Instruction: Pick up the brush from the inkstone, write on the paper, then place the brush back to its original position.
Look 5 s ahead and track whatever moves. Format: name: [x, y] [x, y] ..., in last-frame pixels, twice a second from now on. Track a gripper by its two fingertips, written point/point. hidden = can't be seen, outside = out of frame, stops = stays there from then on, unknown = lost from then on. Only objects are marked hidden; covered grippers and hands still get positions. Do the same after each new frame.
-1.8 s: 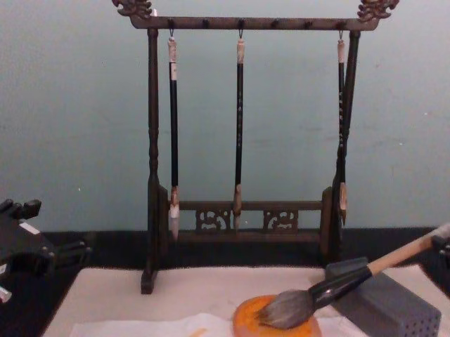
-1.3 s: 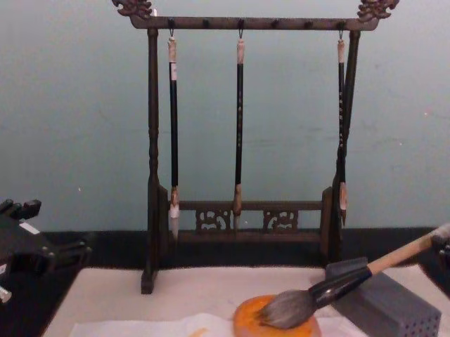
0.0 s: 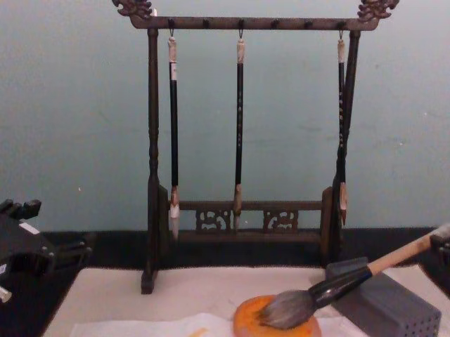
robot's right gripper: [434, 238]/outside [431, 235]/outside [425, 227]/outside [411, 221]/[442, 262] [400, 221]/[427, 264] [398, 222]/[426, 266] [399, 222]/[427, 265] [399, 225]/[428, 268] [401, 228]/[424, 262] [409, 239]/[418, 253] [412, 242]/[417, 251]

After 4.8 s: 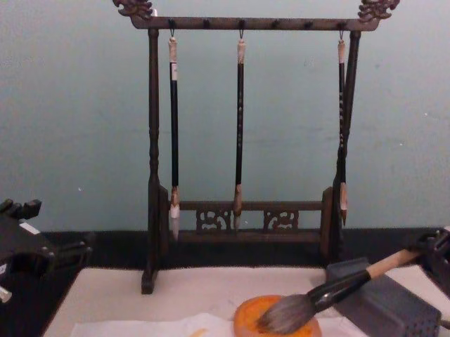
large wooden-handled calligraphy brush: [354, 279] [356, 270] [350, 251] [343, 227] [340, 206] [327, 219] [313, 231] [300, 244] [281, 242] [270, 249] [269, 259]
robot's right gripper: [412, 242]/[417, 250] [412, 234]/[418, 243] [401, 187]/[407, 195] [382, 158]/[388, 165] [362, 124]/[370, 128] [333, 112]/[342, 113] [321, 139]/[330, 137] [299, 137]/[309, 135] [275, 133]/[284, 130] [262, 146]/[272, 142] [264, 157]/[274, 154]

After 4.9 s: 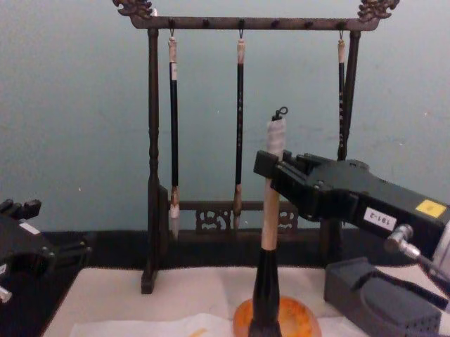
large wooden-handled calligraphy brush: [268, 258] [271, 264] [273, 271] [276, 278] [276, 290] [286, 294] [321, 270] [319, 243] [306, 218] [293, 206] [288, 205]
robot's right gripper: [263, 155]/[272, 151] [272, 163]/[282, 159] [281, 166]/[290, 163] [286, 174]/[295, 170] [293, 180]/[302, 176] [303, 182]/[312, 178] [314, 151]/[323, 148] [318, 125]/[327, 123] [305, 112]/[314, 111] [298, 109]/[307, 109] [295, 113]/[304, 115]

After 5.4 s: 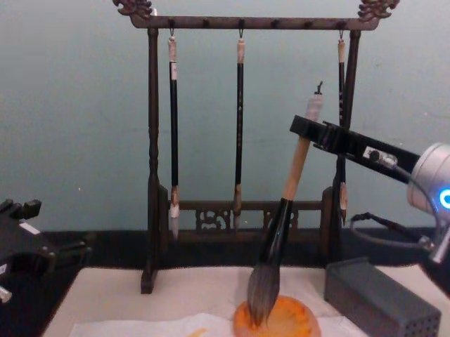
large wooden-handled calligraphy brush: [285, 205] [291, 213] [308, 218] [320, 228] [330, 238] [339, 247] [349, 257] [351, 260] [351, 261] [352, 262] [352, 265]
robot's right gripper: [301, 120]/[310, 123] [311, 133]/[320, 136] [334, 142]/[343, 145] [353, 158]/[361, 161] [371, 173]/[380, 177] [389, 188]/[398, 192] [401, 200]/[409, 205] [404, 207]/[413, 212] [401, 209]/[412, 216] [389, 202]/[420, 221] [385, 198]/[427, 223]

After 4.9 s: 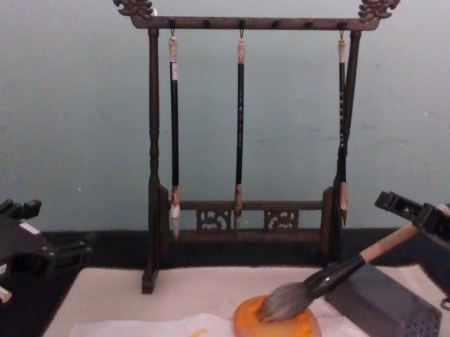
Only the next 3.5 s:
robot's right gripper: [385, 198]/[427, 223] [385, 198]/[427, 223] [402, 218]/[445, 244] [409, 229]/outside [417, 251]/outside [393, 268]/outside [390, 274]/[449, 256] [390, 273]/[449, 256]

